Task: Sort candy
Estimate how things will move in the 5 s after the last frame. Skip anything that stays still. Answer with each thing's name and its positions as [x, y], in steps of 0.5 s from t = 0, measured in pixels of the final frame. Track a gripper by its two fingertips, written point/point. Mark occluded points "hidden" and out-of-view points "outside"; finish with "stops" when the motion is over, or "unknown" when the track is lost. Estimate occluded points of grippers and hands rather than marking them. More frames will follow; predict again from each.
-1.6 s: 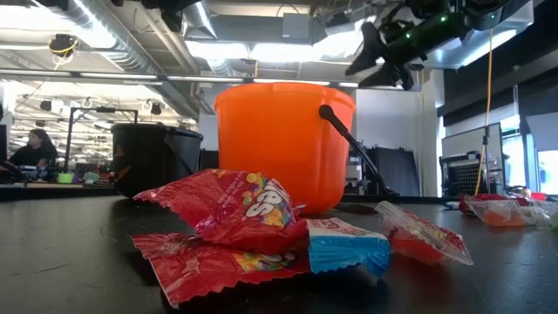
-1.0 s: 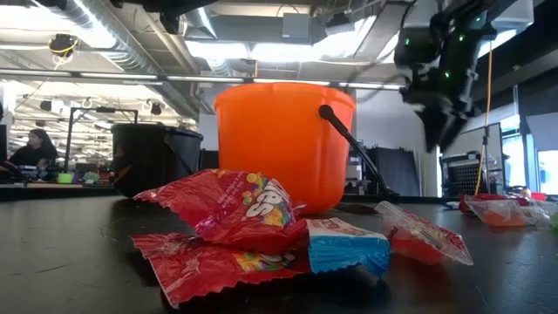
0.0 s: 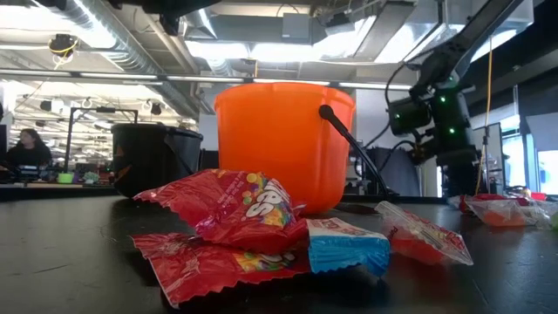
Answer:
blue and white candy packet: [458, 203] [458, 203] [434, 179] [371, 120] [309, 61] [263, 34] [242, 46] [225, 49] [232, 51] [224, 52] [182, 45]
left gripper: [218, 0]/[214, 0] [221, 3]/[216, 0] [225, 7]/[221, 5] [232, 15]/[227, 17] [240, 22]/[233, 29] [248, 38]/[233, 21] [250, 58]/[230, 19] [249, 70]/[234, 37] [248, 67]/[238, 32] [236, 66]/[231, 31] [189, 58]/[184, 22]
right gripper: [457, 204]/[466, 204] [457, 205]/[465, 205] [432, 180]/[438, 181] [368, 119]/[373, 120] [304, 57]/[308, 59] [259, 27]/[262, 31] [236, 37]/[239, 41] [217, 41]/[220, 46] [232, 42]/[234, 51] [241, 33]/[243, 51] [260, 16]/[266, 38]

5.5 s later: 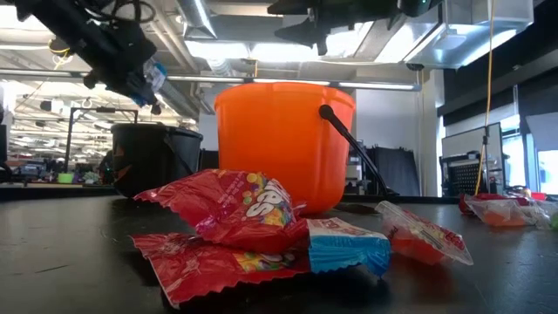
blue and white candy packet: [148, 83] [155, 115] hidden hidden hidden hidden hidden hidden hidden hidden hidden
red candy packet: [492, 204] [492, 204] [492, 204] [492, 204] [494, 204] [495, 204] [413, 134] [330, 44] hidden hidden hidden
left gripper: [155, 101]/[153, 54] [169, 79]/[169, 43] [180, 18]/[176, 6] [183, 1]/[177, 0] [193, 4]/[188, 0] [204, 6]/[199, 0] [205, 10]/[197, 0] [205, 15]/[201, 0] [205, 18]/[201, 2] stops
right gripper: [267, 10]/[274, 33] [290, 11]/[299, 35] [369, 64]/[382, 78] [444, 137]/[456, 139] [468, 172]/[479, 173] [492, 208]/[502, 208] [413, 132]/[420, 134] [328, 40]/[333, 45] [337, 46]/[341, 53] [370, 77]/[374, 86] [433, 139]/[439, 145]

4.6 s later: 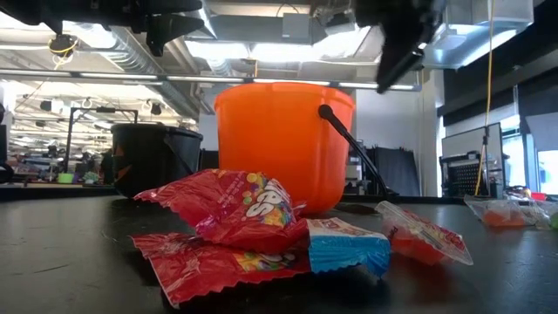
small pale candy packet: [526, 213] [526, 213] [526, 213] [524, 213] [495, 196] [397, 127] [324, 80] [290, 66] [257, 53] [240, 44] [221, 34]
left gripper: [204, 23]/[201, 4] [204, 23]/[201, 4] [204, 23]/[201, 4] [204, 23]/[201, 4] [204, 23]/[201, 4] [206, 27]/[203, 8] [215, 34]/[211, 9] [228, 42]/[222, 8] [241, 49]/[232, 7] [247, 55]/[235, 9] [232, 54]/[221, 7]
right gripper: [377, 83]/[380, 92] [447, 154]/[454, 158] [505, 211]/[514, 211] [512, 213]/[521, 213] [479, 197]/[486, 199] [381, 121]/[387, 124] [312, 67]/[317, 72] [280, 51]/[284, 57] [247, 35]/[251, 42] [232, 28]/[235, 36] [228, 20]/[234, 35]

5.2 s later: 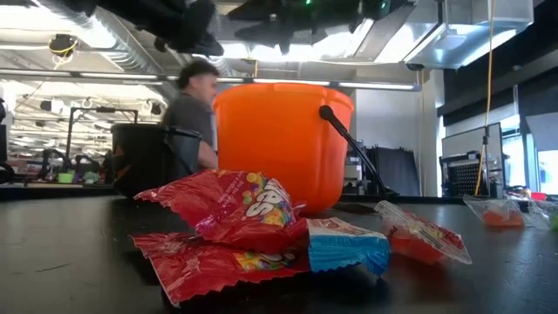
small pale candy packet: [209, 29] [170, 56] hidden hidden hidden hidden hidden hidden hidden hidden hidden
orange candy in clear wrapper: [499, 213] [499, 213] [499, 213] [499, 213] [499, 213] [495, 212] [478, 206] [441, 159] [364, 34] hidden hidden
left gripper: [222, 51]/[212, 5] [174, 82]/[172, 37] outside outside outside outside outside outside outside outside outside
right gripper: [227, 16]/[234, 35] [285, 36]/[290, 51] [339, 55]/[344, 65] [393, 75]/[398, 80] [453, 143]/[470, 145] [495, 206]/[523, 212] [475, 201]/[496, 211] [441, 155]/[454, 168] [368, 37]/[378, 50] outside [283, 0]/[292, 0]

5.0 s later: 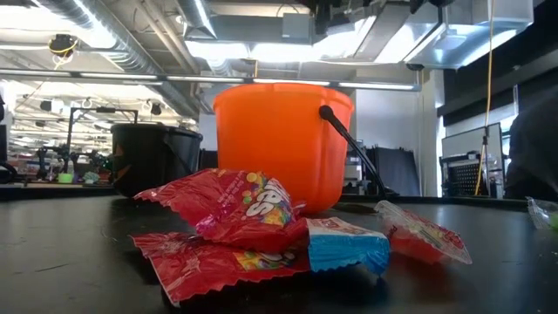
orange candy in clear wrapper: hidden hidden hidden [144, 9] [19, 24] hidden hidden hidden hidden hidden hidden
left gripper: outside outside outside [139, 17]/[160, 3] [54, 57]/[92, 46] outside outside outside outside outside outside
right gripper: [283, 0]/[292, 0] [281, 0]/[290, 1] [279, 0]/[288, 2] outside outside outside outside outside outside outside [326, 0]/[331, 7]

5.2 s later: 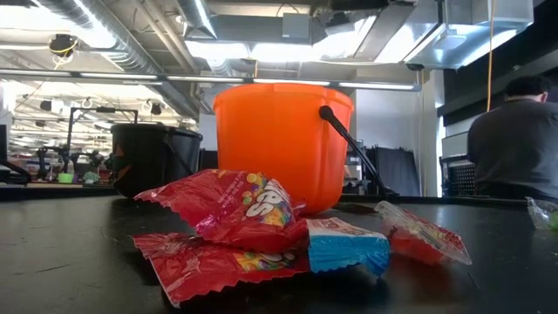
red Skittles packet: [230, 208] [230, 208] [230, 208] [230, 208] [230, 208] [230, 208] [234, 216] [243, 175] [255, 122] [278, 37] hidden
left gripper: outside outside outside outside outside [204, 124]/[271, 130] [210, 188]/[279, 182] [226, 158]/[275, 151] [244, 103]/[267, 98] [264, 28]/[278, 19] [278, 43]/[260, 14]

